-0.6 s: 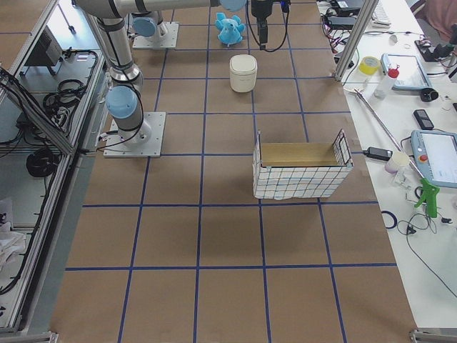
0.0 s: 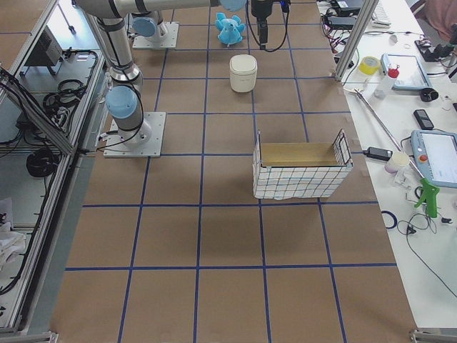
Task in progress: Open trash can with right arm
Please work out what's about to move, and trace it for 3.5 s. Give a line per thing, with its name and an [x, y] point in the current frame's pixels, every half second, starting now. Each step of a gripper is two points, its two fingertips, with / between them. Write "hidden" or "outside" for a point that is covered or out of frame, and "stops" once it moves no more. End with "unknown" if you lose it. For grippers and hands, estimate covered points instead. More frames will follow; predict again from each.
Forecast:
cream trash can lid: [243, 63] [243, 63] [243, 63] [243, 63] [243, 62] [243, 60] [243, 56] [243, 51]
black gripper: [263, 49]/[263, 49] [258, 51]/[258, 51] [254, 53]/[254, 53] [248, 61]/[248, 60] [245, 67]/[245, 65] [246, 64]/[246, 63] [250, 56]/[250, 55] [258, 44]/[258, 43]

